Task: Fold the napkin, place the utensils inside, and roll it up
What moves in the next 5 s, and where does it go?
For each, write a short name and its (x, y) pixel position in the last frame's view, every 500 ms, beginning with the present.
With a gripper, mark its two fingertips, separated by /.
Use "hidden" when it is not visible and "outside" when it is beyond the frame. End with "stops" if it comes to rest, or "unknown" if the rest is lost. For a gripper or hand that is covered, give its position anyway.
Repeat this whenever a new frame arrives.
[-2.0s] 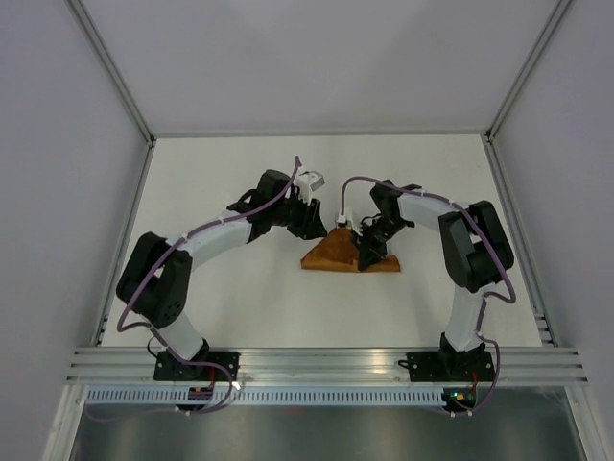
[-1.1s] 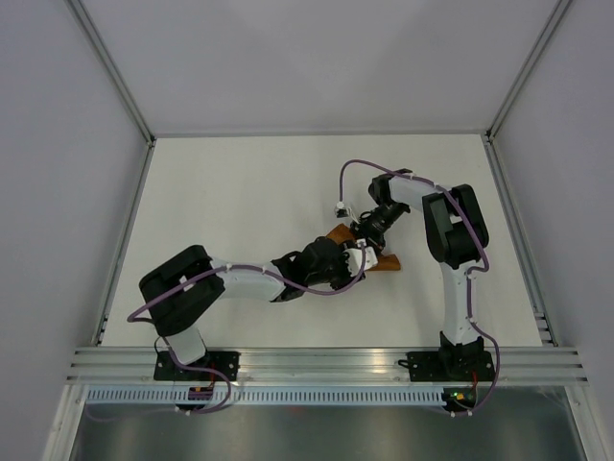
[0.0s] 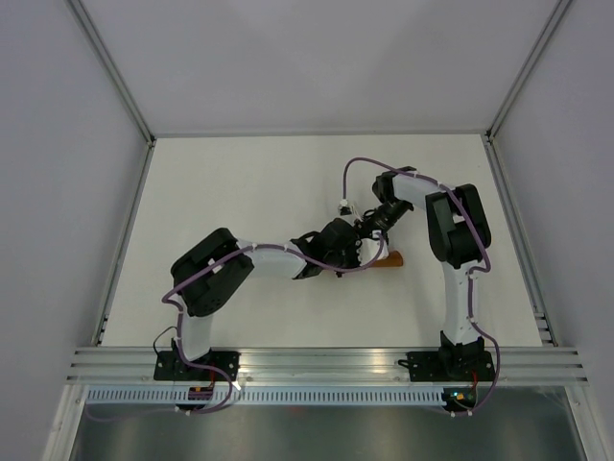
brown cloth napkin: (353, 254) (358, 255) (359, 258) (353, 261) (348, 266) (346, 268) (346, 267) (346, 265) (346, 263) stops
robot's left gripper: (359, 263)/(359, 263) (365, 263)/(365, 263) (365, 266)/(365, 266) (360, 269)/(360, 269) (357, 274)/(357, 274) (355, 275)/(357, 276) (352, 266)/(355, 268) (316, 217)/(322, 220) (311, 222)/(319, 228) (344, 262)/(350, 274) (344, 262)/(349, 278)
robot's right gripper: (362, 267)/(363, 262) (369, 248)/(372, 240) (388, 215)/(395, 207) (379, 251)/(386, 233) (367, 283)/(369, 261) (360, 279)/(361, 262) (359, 273)/(359, 268) stops

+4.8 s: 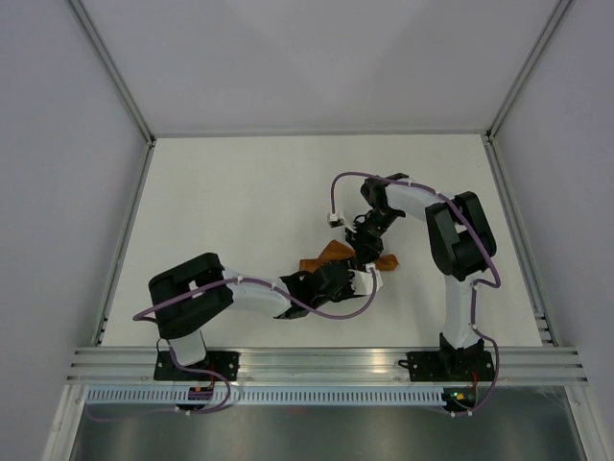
brown cloth napkin: (346, 260) (347, 260) (351, 260) (356, 259) (359, 259) (357, 262) (354, 269) (352, 271) (349, 267) (347, 259) (349, 261)
robot's left gripper: (346, 264)/(351, 280) (342, 258)/(346, 270) (348, 269)/(348, 269) (354, 267)/(354, 267) (356, 264)/(356, 264) (354, 266)/(354, 266) (351, 274)/(351, 274) (350, 273)/(352, 275) (338, 230)/(342, 234) (305, 217)/(313, 221) (325, 252)/(332, 263)
robot's right gripper: (359, 269)/(359, 266) (359, 269)/(359, 267) (361, 274)/(361, 265) (376, 244)/(378, 235) (395, 239)/(401, 228) (377, 271)/(384, 249) (363, 279)/(366, 256) (363, 276)/(364, 269) (360, 273)/(361, 268) (357, 266)/(357, 262) (358, 267)/(358, 265)

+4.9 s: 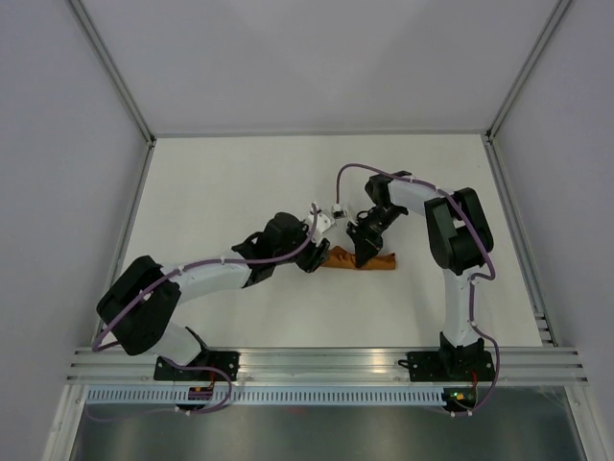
brown cloth napkin: (349, 260) (351, 265) (352, 266) (354, 265) (357, 259) (362, 251) (367, 248) (370, 249) (373, 248) (376, 247) (379, 247)
robot's left gripper: (320, 246)/(328, 256) (344, 260)/(349, 275) (350, 261)/(352, 273) (354, 265)/(355, 270) (355, 260)/(356, 265) (363, 251)/(365, 254) (369, 249)/(373, 251) (372, 249)/(375, 251) (374, 249)/(378, 250) (379, 248)/(384, 249) (380, 247)/(389, 249)
robot's right gripper: (357, 266)/(358, 264) (360, 271)/(360, 269) (360, 271)/(361, 269) (362, 272)/(364, 267) (372, 224)/(380, 217) (389, 205)/(403, 201) (390, 226)/(404, 225) (393, 222)/(409, 221) (398, 223)/(415, 222) (385, 234)/(403, 236) (387, 233)/(401, 234)

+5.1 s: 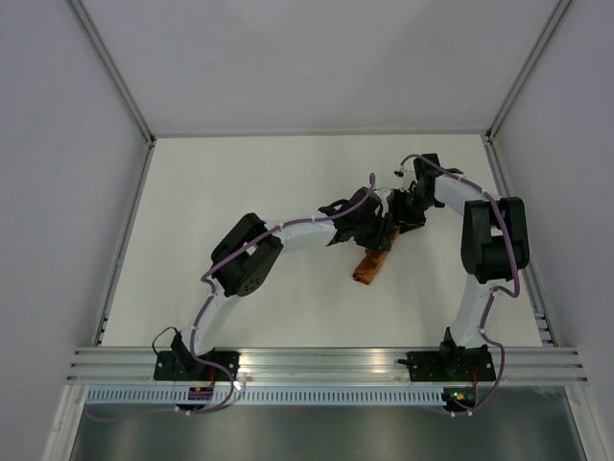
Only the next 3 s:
brown cloth napkin: (380, 247) (382, 243) (386, 230) (385, 218) stops
robot's left gripper: (380, 246)/(389, 249) (379, 244)/(389, 247) (374, 230)/(384, 233) (361, 225)/(371, 228) (359, 224)/(369, 227) (357, 224)/(367, 226) (342, 222)/(353, 225)
robot's right gripper: (387, 231)/(400, 231) (386, 223)/(398, 222) (384, 210)/(396, 209) (378, 198)/(391, 195) (375, 194)/(391, 190) (375, 191)/(393, 187) (413, 162)/(438, 159)

